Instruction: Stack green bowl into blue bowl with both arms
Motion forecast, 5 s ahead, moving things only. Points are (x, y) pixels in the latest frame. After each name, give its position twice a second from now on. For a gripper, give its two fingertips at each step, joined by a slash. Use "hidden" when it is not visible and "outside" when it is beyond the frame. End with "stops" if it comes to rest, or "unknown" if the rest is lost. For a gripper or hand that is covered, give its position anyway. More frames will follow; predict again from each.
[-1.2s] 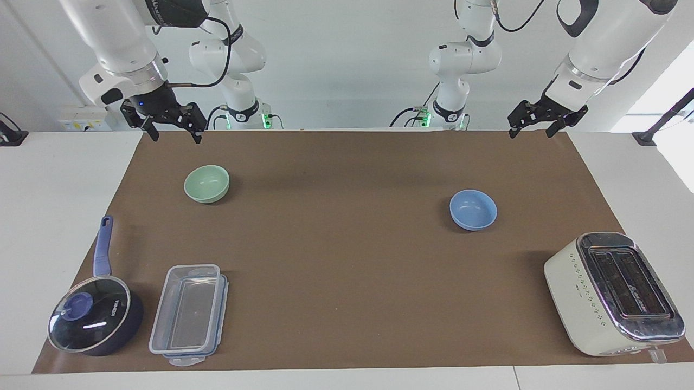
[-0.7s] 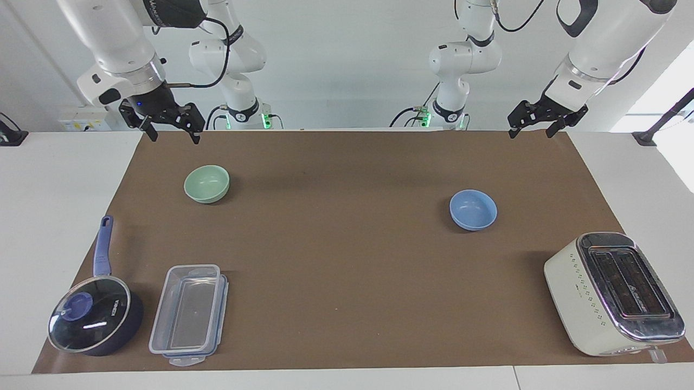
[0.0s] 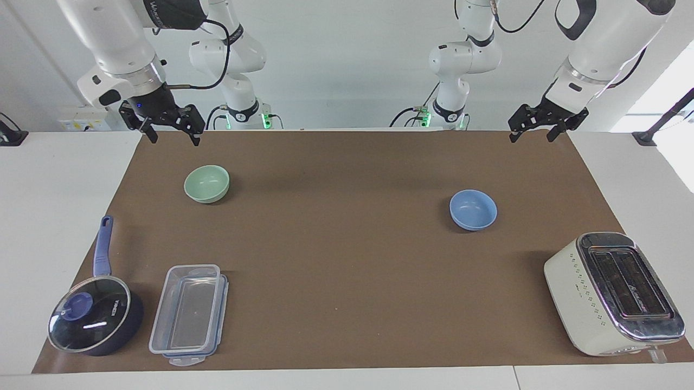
green bowl: (206, 184) (206, 184) (206, 184) (206, 184) (206, 184) (205, 184) (205, 182) (237, 177) (279, 173) (346, 182) (351, 187)
blue bowl: (473, 210) (473, 210) (473, 210) (472, 209) (445, 204) (380, 201) (348, 199) stops
robot's left gripper: (515, 139)/(550, 138) (492, 194)/(521, 192) (480, 207)/(507, 207) (487, 208)/(496, 208) (485, 205)/(487, 205) (383, 195)/(384, 195) (367, 197)/(369, 197) (376, 198)/(397, 194) (480, 193)/(509, 192) (514, 156)/(548, 155) (518, 151)/(552, 150)
robot's right gripper: (156, 140)/(196, 143) (162, 151)/(200, 154) (165, 165)/(197, 166) (168, 179)/(198, 179) (171, 188)/(199, 187) (184, 189)/(193, 188) (179, 185)/(180, 185) (216, 182)/(217, 182) (286, 175)/(287, 175) (322, 187)/(323, 187) (331, 192)/(332, 192)

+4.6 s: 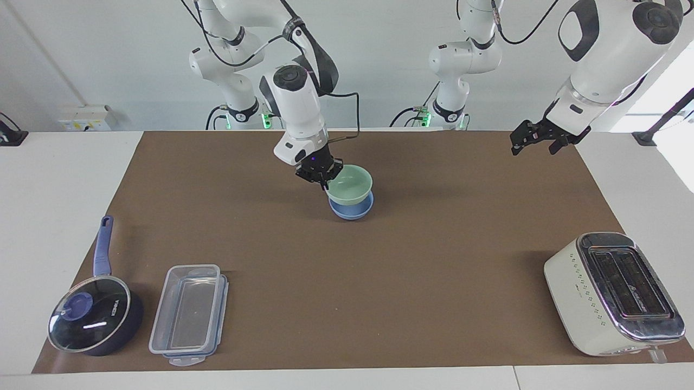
robot's right gripper: (326, 189)/(327, 189) (332, 193)/(333, 193) (332, 193)/(333, 193) (330, 194)/(331, 194) (327, 194)/(333, 194) (294, 190)/(323, 190) (231, 185)/(263, 187) (186, 187)/(221, 189) (162, 169)/(200, 170) (158, 155)/(197, 157) (160, 152)/(199, 154)

